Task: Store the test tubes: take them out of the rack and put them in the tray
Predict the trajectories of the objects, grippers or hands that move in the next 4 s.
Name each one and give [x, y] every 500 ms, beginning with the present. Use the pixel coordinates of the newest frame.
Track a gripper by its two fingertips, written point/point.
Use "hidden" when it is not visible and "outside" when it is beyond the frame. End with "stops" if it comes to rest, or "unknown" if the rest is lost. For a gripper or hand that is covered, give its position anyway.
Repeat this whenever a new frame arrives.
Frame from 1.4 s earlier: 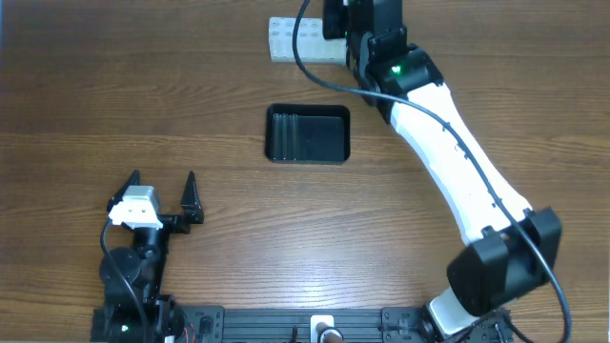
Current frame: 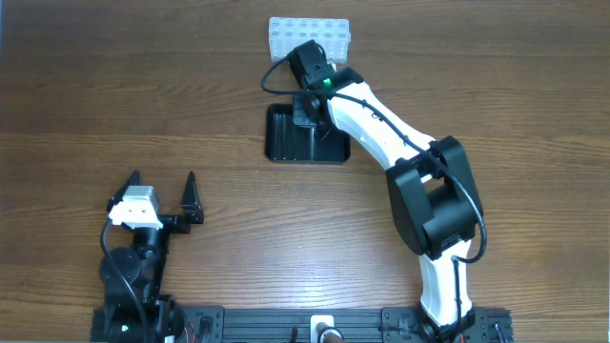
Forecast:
clear test tube: [312, 139] [305, 138] [299, 137] stops
right gripper: [307, 127]/[318, 127] [358, 101]/[391, 101] [409, 75]/[464, 75] [434, 110]/[504, 112] [433, 156]/[497, 161] [429, 165]/[490, 170] [425, 167]/[484, 171] stops

